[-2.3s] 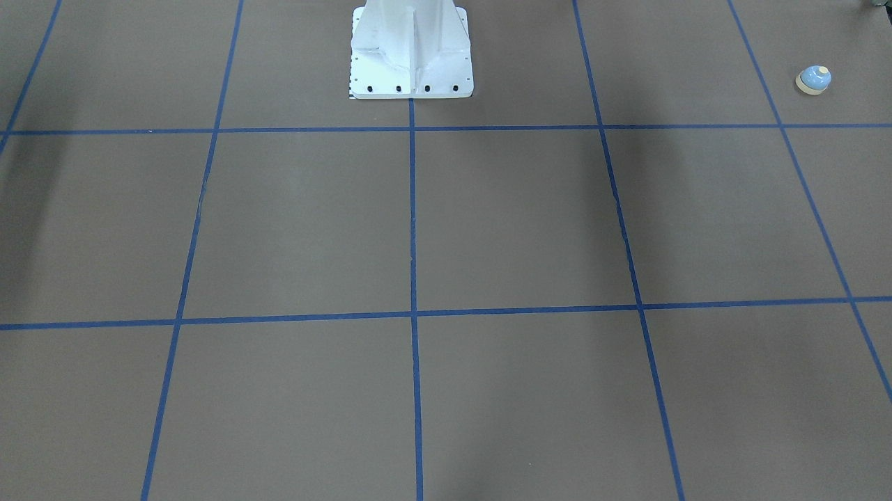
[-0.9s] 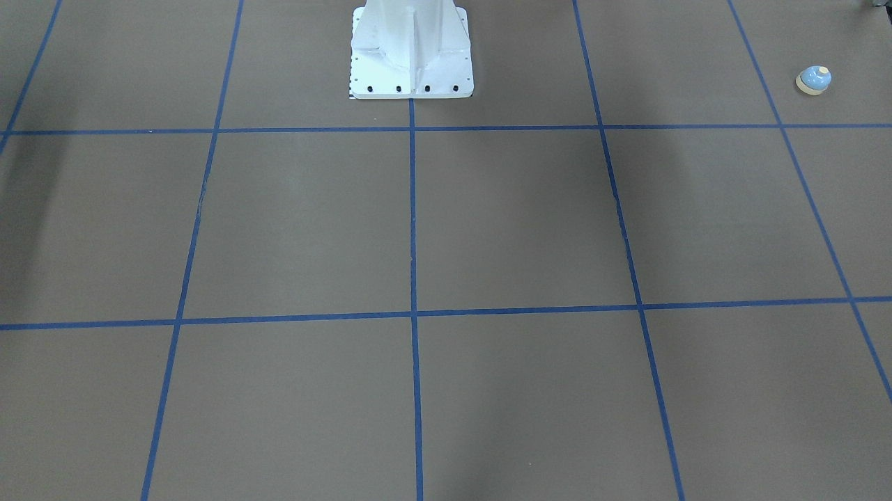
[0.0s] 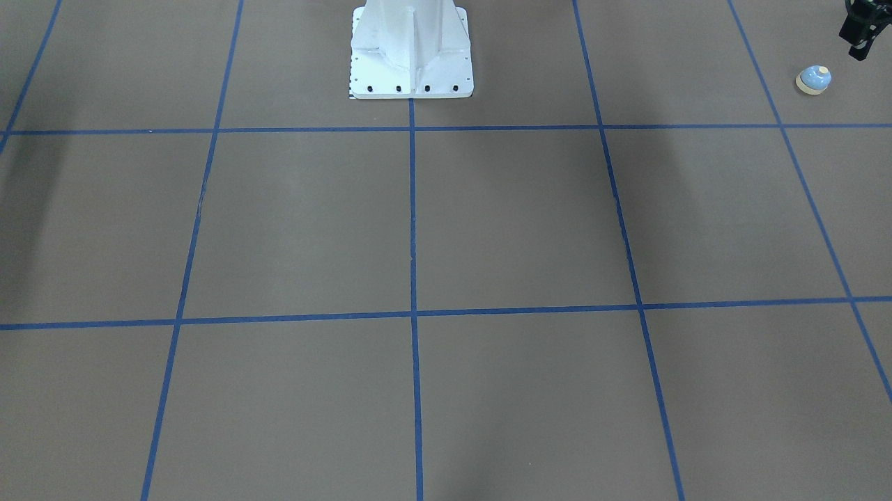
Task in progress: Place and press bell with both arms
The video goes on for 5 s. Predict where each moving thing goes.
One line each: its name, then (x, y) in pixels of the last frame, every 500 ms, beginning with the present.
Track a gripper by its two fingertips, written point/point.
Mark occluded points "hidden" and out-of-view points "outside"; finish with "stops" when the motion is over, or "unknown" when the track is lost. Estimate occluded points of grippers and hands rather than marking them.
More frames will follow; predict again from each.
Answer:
robot's left gripper: outside/(862, 56) (858, 25)/(812, 70) (795, 15)/(769, 64) (767, 20)/(764, 65) (782, 32)/(791, 69) (795, 50)/(806, 84) (802, 55)/(814, 87) (805, 60)/(818, 91) (812, 62)/(824, 93) stops

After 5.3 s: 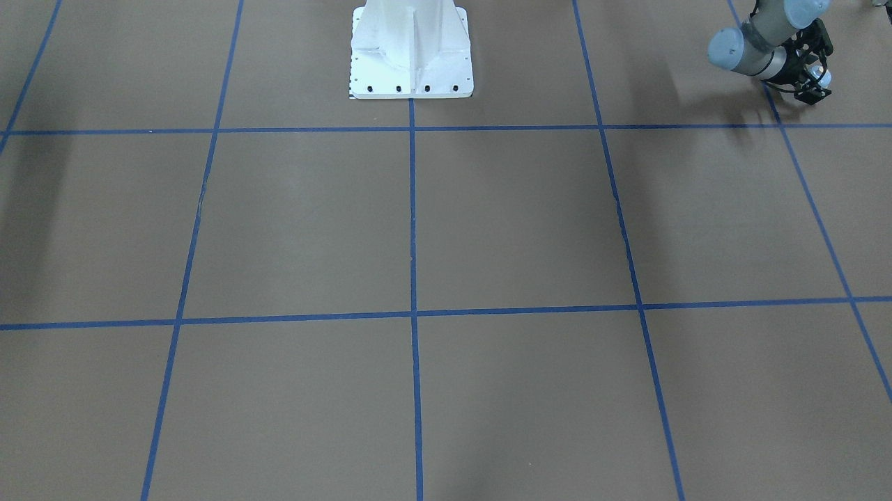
small blue bell: (814, 79) (815, 77) (817, 73) (827, 54) (838, 34) (838, 39) (819, 93) (797, 169) (704, 230) (584, 269) (497, 279)
robot's left gripper: (816, 63)/(827, 94) (816, 63)/(827, 94) (817, 66)/(825, 88) (841, 51)/(848, 74) (849, 22)/(852, 49) (847, 25)/(844, 54) (835, 96)/(823, 126) (827, 167)/(800, 195) (745, 229)/(708, 250) (597, 280)/(556, 281) (507, 302)/(468, 295)

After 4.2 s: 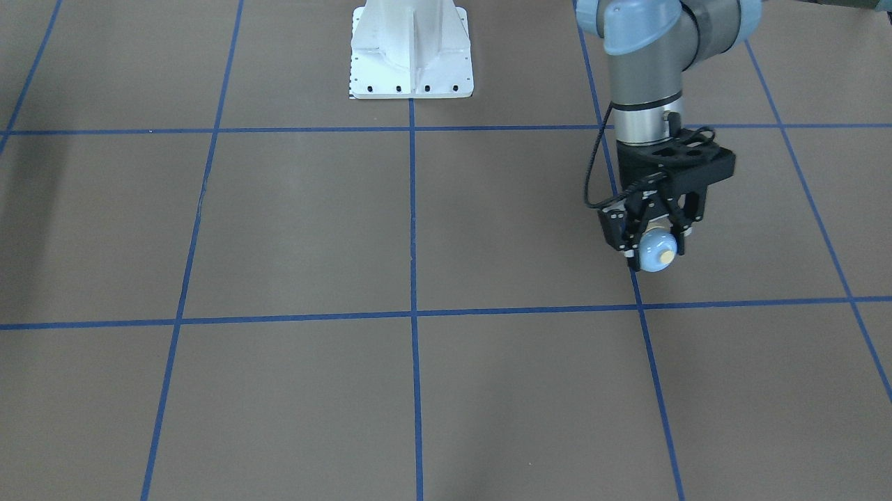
small blue bell: (656, 250) (539, 281) (473, 275) (437, 276) (421, 283) (414, 286) stops
robot's left gripper: (680, 254)/(642, 268) (557, 295)/(517, 291) (486, 294)/(448, 286) (443, 286)/(406, 279) (432, 298)/(396, 293) (430, 300)/(394, 296) (422, 300)/(386, 295) (427, 297)/(375, 290) (439, 324)/(383, 316) (541, 364)/(483, 355) (695, 368)/(637, 359)

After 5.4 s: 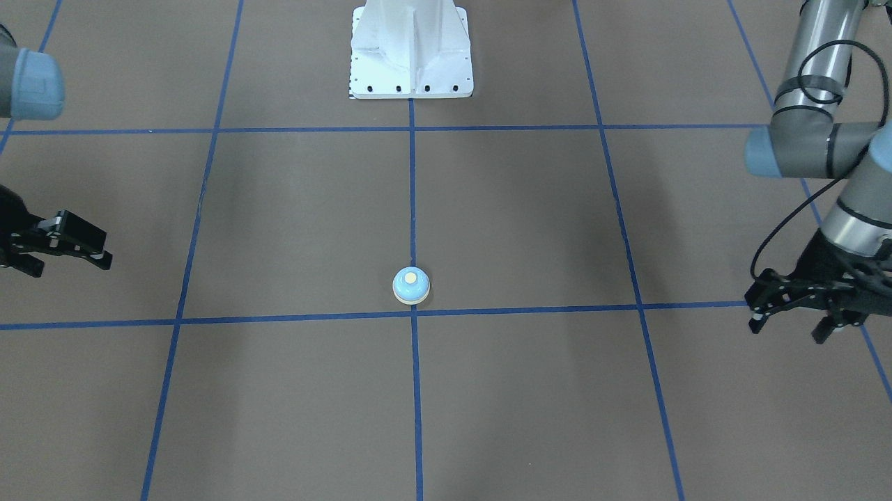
robot's left gripper: (812, 342)/(752, 332) outside/(887, 292) outside outside outside outside outside outside outside outside outside
robot's right gripper: (99, 262)/(36, 270) (216, 260)/(156, 263) (303, 261)/(248, 263) (358, 264)/(336, 264) (394, 269)/(394, 269) (409, 274)/(409, 274) stops

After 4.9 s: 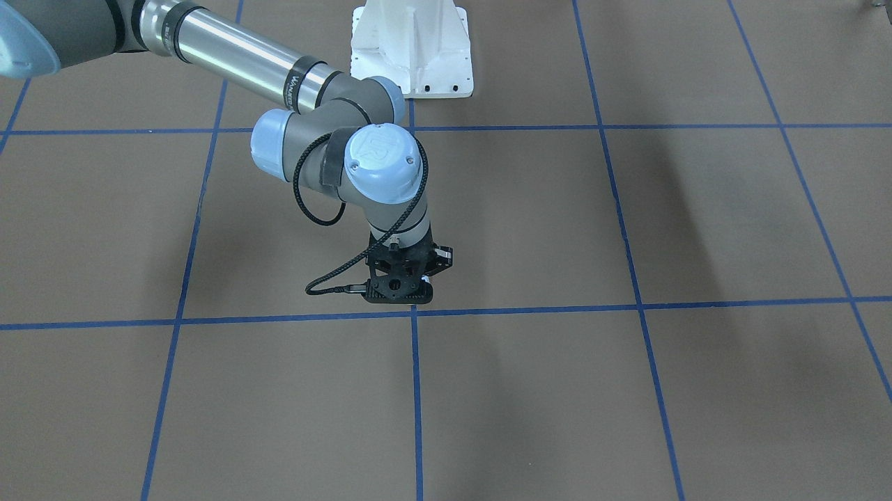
robot's right gripper: (416, 281)/(416, 281) (364, 269)/(337, 267) (227, 260)/(160, 262) (56, 256)/outside outside outside outside outside outside stops

